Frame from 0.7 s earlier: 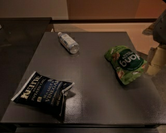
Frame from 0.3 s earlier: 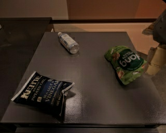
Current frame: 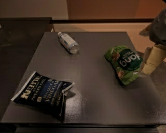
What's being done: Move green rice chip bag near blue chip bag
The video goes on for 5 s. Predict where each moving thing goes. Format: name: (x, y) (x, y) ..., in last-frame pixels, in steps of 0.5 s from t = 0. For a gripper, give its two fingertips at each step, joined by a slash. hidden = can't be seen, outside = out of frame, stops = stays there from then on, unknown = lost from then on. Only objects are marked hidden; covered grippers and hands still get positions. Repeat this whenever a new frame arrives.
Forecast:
green rice chip bag: (128, 64) (128, 64) (128, 64) (128, 64) (128, 64) (128, 63) (127, 59) (123, 56) (115, 53) (99, 54) (85, 58)
robot gripper with tan fingers: (140, 75)/(140, 34) (133, 72)/(139, 37) (127, 69)/(139, 39) (122, 65)/(138, 42) (119, 67)/(134, 48) (119, 67)/(129, 57) (120, 64)/(126, 59) (118, 60)/(122, 56) (110, 58)/(114, 54) (96, 59)/(100, 55) (84, 63)/(88, 59)

